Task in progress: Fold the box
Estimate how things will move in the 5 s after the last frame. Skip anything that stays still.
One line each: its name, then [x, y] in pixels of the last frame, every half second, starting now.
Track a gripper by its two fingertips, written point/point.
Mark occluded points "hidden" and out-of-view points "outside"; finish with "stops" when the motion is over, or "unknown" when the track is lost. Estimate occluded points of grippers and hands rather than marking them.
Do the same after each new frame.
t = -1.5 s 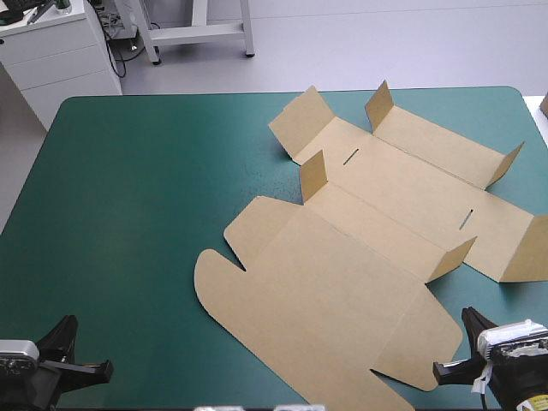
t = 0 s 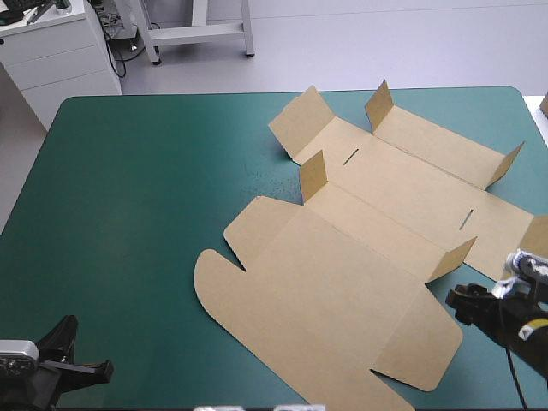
brown cardboard box: [366, 245] [367, 245] [368, 246] [360, 246] [337, 247] [315, 248] [301, 256] [294, 265] [291, 270] stops
left gripper: [72, 317]/[68, 317] [72, 317]/[68, 317] [72, 317]/[68, 317] [72, 317]/[68, 317] [72, 317]/[68, 317] [72, 317]/[68, 317] [72, 317]/[69, 317] [73, 317]/[69, 317] [73, 317]/[69, 317] [74, 317]/[67, 317] [78, 300]/[69, 300]
right gripper: [457, 296]/[471, 287] [452, 285]/[464, 281] [448, 274]/[458, 275] [433, 254]/[442, 258] [403, 221]/[409, 221] [372, 188]/[377, 185] [330, 181]/[332, 177] [297, 185]/[297, 179] [293, 187]/[293, 178] [298, 163]/[299, 151] [339, 169]/[341, 158]

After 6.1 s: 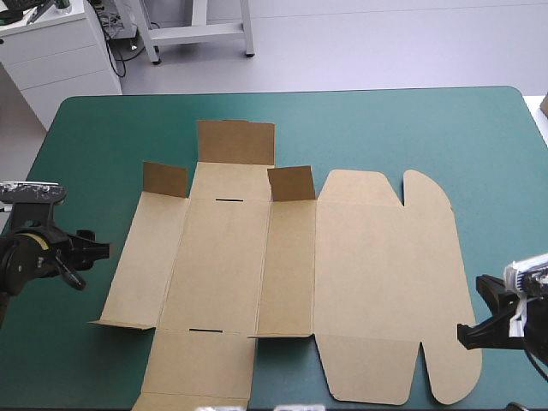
brown cardboard box: [289, 272] [289, 272] [289, 272] [289, 272] [292, 272] [294, 271] [294, 271] [280, 262] [277, 262] [286, 259] [302, 269]
left gripper: [91, 233]/[81, 233] [117, 247]/[86, 262] [131, 263]/[102, 278] [153, 268]/[127, 278] [167, 272]/[143, 280] [172, 275]/[151, 282] [157, 282]/[148, 285] [146, 266]/[142, 266] [179, 207]/[175, 203] [217, 185]/[216, 180] [243, 193]/[242, 196]
right gripper: [479, 279]/[485, 277] [483, 288]/[490, 285] [484, 289]/[491, 286] [486, 294]/[493, 291] [488, 297]/[494, 294] [489, 300]/[496, 297] [488, 300]/[494, 298] [485, 303]/[492, 301] [475, 308]/[481, 305] [473, 309]/[479, 307] [469, 311]/[475, 308]

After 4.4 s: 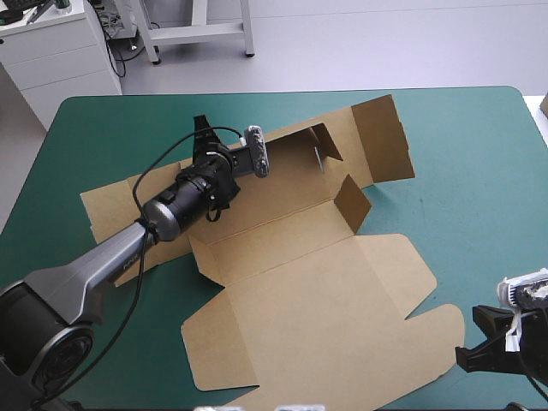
brown cardboard box: [283, 257] [298, 267] [312, 276] [313, 279] [315, 281] [323, 283] stops
left gripper: [212, 183]/[211, 177] [238, 192]/[237, 193] [260, 196]/[259, 203] [261, 193]/[260, 201] [263, 192]/[262, 200] [272, 192]/[271, 200] [273, 194]/[273, 202] stops
right gripper: [474, 309]/[479, 307] [470, 311]/[476, 308] [467, 312]/[473, 309] [467, 311]/[473, 309] [467, 311]/[474, 308] [467, 311]/[474, 308] [468, 310]/[474, 308] [471, 309]/[477, 306] [467, 297]/[472, 293] [459, 275]/[461, 268] [437, 205]/[440, 191]

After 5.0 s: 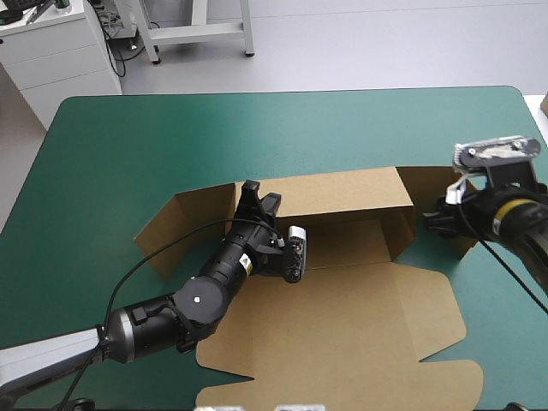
brown cardboard box: [326, 285] [326, 285] [326, 285] [320, 282] [318, 281] [316, 282] [314, 282] [312, 281] [309, 280] [308, 278] [310, 275]
left gripper: [277, 195]/[276, 203] [277, 195]/[276, 203] [276, 195]/[276, 203] [270, 190]/[270, 198] [269, 189]/[268, 196] [269, 189]/[268, 197] [268, 189]/[267, 196] [268, 188]/[267, 196] [266, 188]/[266, 196] [264, 187]/[264, 194] [261, 185]/[262, 192]
right gripper: [435, 214]/[438, 202] [454, 123]/[454, 93] [436, 137]/[441, 112] [432, 161]/[437, 137] [429, 164]/[435, 139] [425, 183]/[430, 159] [418, 210]/[426, 184] [404, 227]/[416, 202] [377, 227]/[398, 207] [364, 216]/[386, 203] [369, 192]/[383, 186]

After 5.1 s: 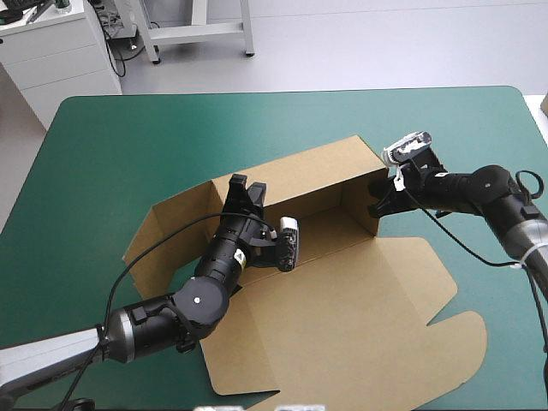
brown cardboard box: [311, 274] [311, 275] [315, 251] [321, 232] [324, 230] [325, 229] [325, 227] [327, 236] [324, 256] [310, 270] [307, 278]
left gripper: [260, 184]/[261, 192] [261, 175]/[264, 202] [283, 190]/[287, 224] [279, 206]/[288, 237] [214, 185]/[225, 209] [102, 125]/[103, 137] [56, 170]/[58, 176] [58, 190]/[62, 195] [65, 189]/[70, 194] [73, 193]/[79, 198] [73, 191]/[79, 196]
right gripper: [370, 187]/[382, 182] [369, 187]/[381, 182] [382, 168]/[392, 164] [393, 153]/[400, 150] [395, 151]/[402, 149] [396, 150]/[403, 148] [398, 149]/[405, 146] [400, 149]/[407, 149] [405, 161]/[412, 161] [395, 179]/[401, 179] [382, 185]/[388, 185]

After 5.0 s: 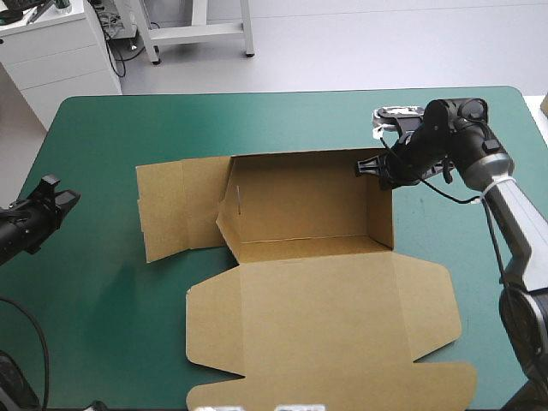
brown cardboard box: [307, 278] [305, 275] [303, 272] [302, 271] [302, 271] [302, 271] [302, 271] [299, 268] [291, 252] [282, 236] [274, 232]
left gripper: [73, 191]/[79, 196] [72, 191]/[78, 196] [72, 190]/[78, 195] [73, 190]/[79, 195] [75, 189]/[81, 194] [78, 189]/[84, 194] [80, 189]/[86, 195] [82, 190]/[88, 196] [82, 191]/[88, 197] [83, 192]/[89, 198] [90, 200]/[95, 206]
right gripper: [381, 185]/[387, 185] [371, 175]/[396, 173] [361, 165]/[404, 161] [363, 170]/[412, 168] [364, 186]/[412, 187] [356, 199]/[401, 200] [362, 202]/[394, 203] [378, 199]/[385, 198] [382, 182]/[389, 181] [386, 164]/[392, 164] [383, 161]/[390, 161]

